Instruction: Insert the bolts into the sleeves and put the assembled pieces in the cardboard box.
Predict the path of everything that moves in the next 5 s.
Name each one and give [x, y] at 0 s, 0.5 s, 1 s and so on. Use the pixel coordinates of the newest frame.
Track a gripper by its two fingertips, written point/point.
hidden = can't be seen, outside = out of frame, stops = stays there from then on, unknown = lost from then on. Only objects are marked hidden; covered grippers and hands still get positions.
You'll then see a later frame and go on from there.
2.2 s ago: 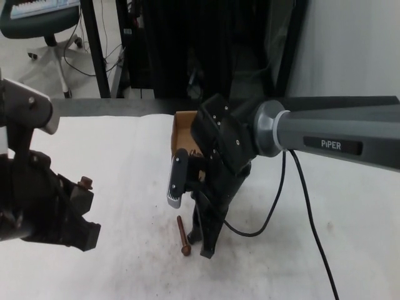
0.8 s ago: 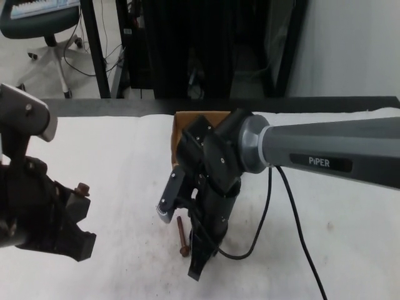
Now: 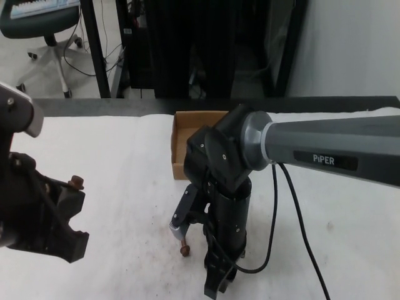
rusty bolt: [68, 199] [68, 199] [68, 199] [68, 199] [68, 199] [68, 199] [67, 187] [65, 151] [65, 110] [100, 82] [138, 72]
black sleeve: hidden hidden [214, 269] [214, 269] hidden hidden hidden hidden hidden [163, 134] [145, 158]
left gripper: [79, 204]/[67, 193] [79, 204]/[67, 193] [79, 204]/[67, 193] [79, 204]/[67, 193] [79, 204]/[67, 193] [79, 204]/[67, 193] [78, 190]/[66, 179] [74, 148]/[65, 139] [73, 101]/[65, 93] [107, 71]/[100, 63] [144, 61]/[139, 52]
right gripper: [223, 291]/[228, 266] [215, 272]/[222, 256] [213, 265]/[218, 248] [219, 280]/[223, 259] [220, 286]/[224, 266] [217, 285]/[221, 270] [208, 261]/[211, 249] [188, 192]/[189, 183] [172, 129]/[172, 121] [157, 144]/[159, 130] [137, 169]/[140, 153]

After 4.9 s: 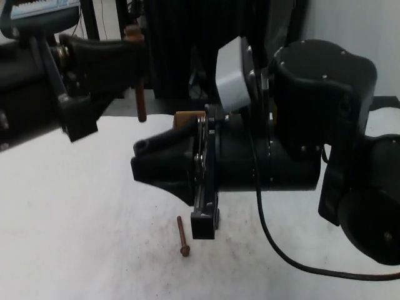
rusty bolt: [138, 73] [141, 64] [141, 64] [144, 71] [146, 76] [148, 81] [149, 86] [156, 99] [167, 119] [178, 135] [186, 138]
black sleeve: [143, 159] [154, 155] [160, 142] [162, 137] [161, 136] [158, 139] [156, 142] [160, 139] [168, 133] [175, 129] hidden
left gripper: [144, 62]/[139, 53] [147, 52]/[141, 44] [148, 52]/[142, 44] [150, 59]/[145, 51] [152, 64]/[147, 56] [152, 69]/[147, 60] [153, 74]/[148, 65] [156, 79]/[147, 66] [161, 83]/[144, 65] [160, 90]/[139, 69] [134, 111]/[119, 96]
right gripper: [136, 170]/[138, 154] [146, 166]/[149, 149] [152, 152]/[154, 136] [154, 147]/[157, 131] [153, 146]/[156, 130] [150, 148]/[154, 133] [148, 150]/[151, 135] [152, 147]/[155, 133] [160, 141]/[163, 127] [169, 136]/[172, 123] [179, 136]/[183, 126]

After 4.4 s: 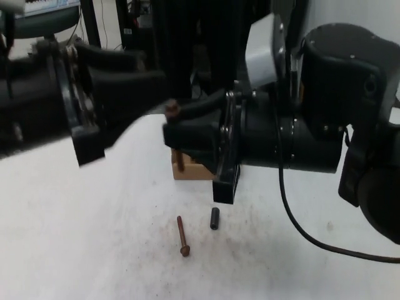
rusty bolt: [176, 135] [184, 137] [193, 139] [199, 143] [201, 150] [202, 151] hidden [202, 151] hidden hidden hidden
black sleeve: [175, 129] hidden hidden hidden [201, 151] [201, 151] hidden hidden hidden hidden hidden
left gripper: [165, 86]/[143, 64] [140, 107]/[123, 91] [114, 128]/[104, 118] [100, 143]/[93, 137] [103, 150]/[95, 144] [114, 185]/[109, 179] [111, 221]/[106, 214] [109, 228]/[104, 221] stops
right gripper: [167, 136]/[170, 122] [177, 136]/[181, 125] [187, 137]/[192, 129] [196, 129]/[203, 123] [204, 108]/[213, 102] [194, 135]/[206, 129] [180, 216]/[194, 207] [171, 236]/[186, 227] [176, 241]/[191, 230] [185, 249]/[196, 237] [189, 248]/[190, 232]

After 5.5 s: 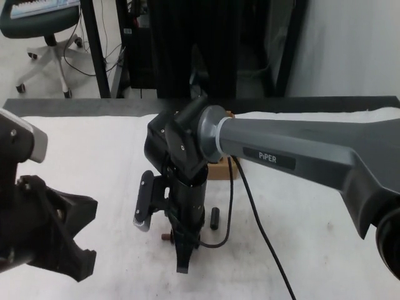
rusty bolt: [179, 240] [179, 242] [179, 242] [179, 242] [179, 242] [179, 240] [179, 238] [181, 239] [178, 227] [146, 183] [81, 120]
left gripper: [94, 212]/[88, 205] [91, 220]/[84, 212] [151, 224]/[146, 217] [181, 217]/[182, 206] [183, 241]/[185, 225] [185, 254]/[186, 235] [186, 255]/[186, 233] [188, 254]/[188, 235] [187, 231]/[185, 222] [155, 182]/[150, 174] [88, 115]/[81, 107]
right gripper: [182, 249]/[185, 232] [176, 202]/[179, 188] [231, 116]/[234, 110] [263, 137]/[261, 129] [271, 164]/[268, 155] [276, 181]/[273, 171] [276, 182]/[273, 172] [277, 183]/[273, 173] [278, 184]/[274, 174] [262, 187]/[262, 179] [220, 189]/[230, 188]

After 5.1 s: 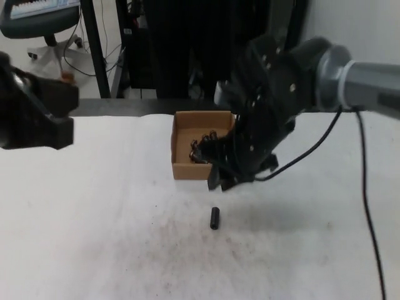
rusty bolt: [68, 107] [57, 130] [56, 130] [48, 127] [46, 127] [46, 127] [47, 117] [72, 82] [132, 68] [170, 97] [173, 110]
black sleeve: [215, 218] [215, 218] [215, 218] [215, 218] [217, 221] [218, 224] hidden hidden [194, 160] [185, 177] [183, 177]
left gripper: [74, 102]/[68, 93] [65, 122]/[59, 113] [64, 122]/[57, 113] [57, 118]/[51, 110] [55, 118]/[48, 109] [55, 118]/[48, 109] [56, 108]/[49, 99] [78, 72]/[71, 64] [134, 55]/[127, 47] [173, 85]/[166, 76] [175, 99]/[169, 90]
right gripper: [211, 189]/[224, 190] [216, 214]/[231, 215] [204, 209]/[219, 209] [207, 217]/[221, 217] [211, 227]/[223, 226] [213, 234]/[220, 229] [188, 187]/[192, 178] [171, 130]/[172, 119] [189, 168]/[189, 154] [180, 187]/[179, 172] [178, 188]/[176, 172]

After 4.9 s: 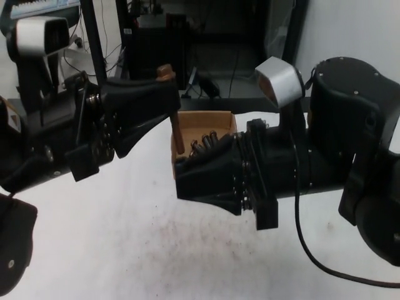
rusty bolt: [173, 109] [173, 113] [173, 117] [176, 128] [181, 159] [186, 183] [197, 157] [227, 126] [205, 127] [195, 127] [196, 130]
black sleeve: [184, 176] [179, 182] [184, 176] [184, 175] [184, 175] [185, 173] [196, 148] [226, 120] [203, 121] [193, 121] [194, 124]
left gripper: [175, 98]/[169, 89] [176, 103]/[169, 93] [176, 105]/[169, 96] [179, 117]/[173, 107] [179, 144]/[175, 132] [166, 141]/[167, 126] [118, 101]/[113, 91] [81, 68]/[72, 59] [77, 104]/[68, 93] [79, 113]/[70, 102] [79, 113]/[70, 102]
right gripper: [179, 186]/[177, 171] [174, 194]/[172, 178] [180, 186]/[179, 171] [180, 185]/[179, 170] [179, 185]/[178, 170] [181, 184]/[179, 168] [192, 154]/[192, 142] [221, 124]/[223, 115] [199, 124]/[204, 117] [189, 125]/[197, 118] [190, 128]/[198, 121]

